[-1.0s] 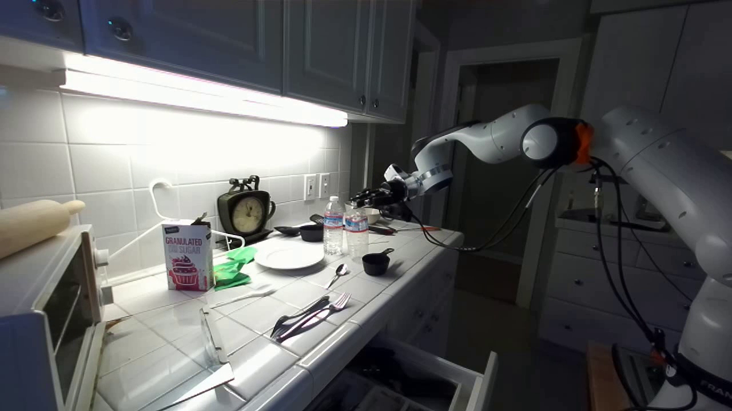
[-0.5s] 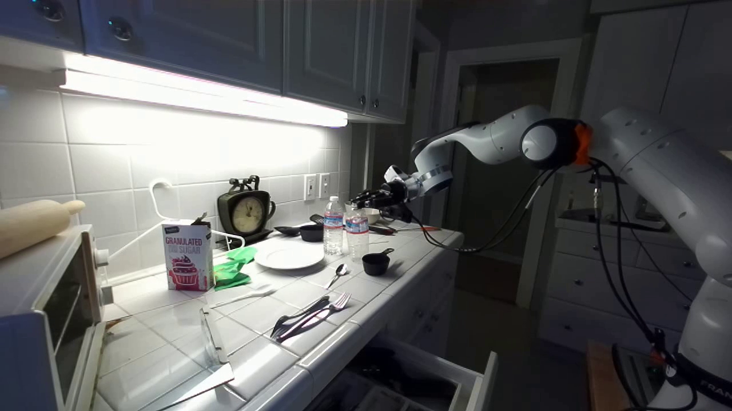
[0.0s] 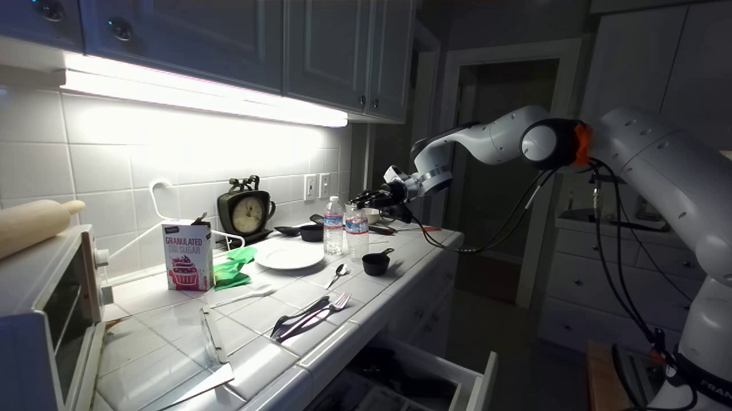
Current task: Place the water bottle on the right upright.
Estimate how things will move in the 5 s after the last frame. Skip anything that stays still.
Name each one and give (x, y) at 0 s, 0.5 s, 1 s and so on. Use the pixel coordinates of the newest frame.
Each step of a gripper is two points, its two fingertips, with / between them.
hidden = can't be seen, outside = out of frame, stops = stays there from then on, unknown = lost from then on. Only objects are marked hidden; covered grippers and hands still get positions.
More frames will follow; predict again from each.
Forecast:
gripper: (353, 207)/(358, 209) (353, 207)/(358, 209) (355, 207)/(360, 209) (355, 207)/(361, 209) (355, 207)/(365, 211) (355, 207)/(370, 213) (355, 207)/(371, 213) (356, 208)/(372, 214) (359, 208)/(376, 214) (365, 210)/(384, 217) (368, 199)/(389, 208)

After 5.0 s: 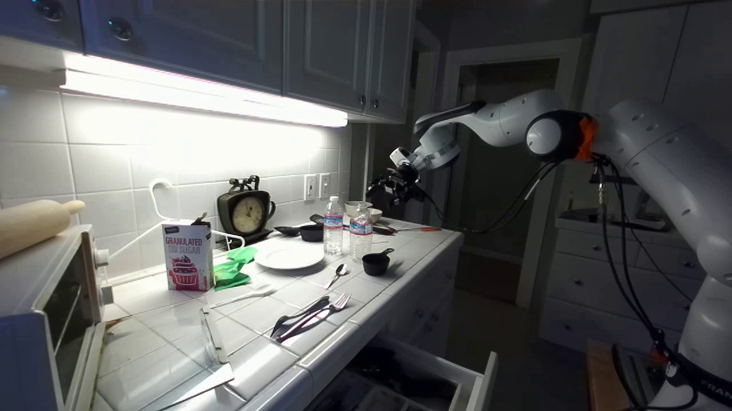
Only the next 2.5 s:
gripper: (368, 199)/(389, 208) (368, 183)/(388, 192) (363, 177)/(380, 186) (362, 179)/(376, 185) (354, 178)/(359, 186) (366, 182)/(367, 187)

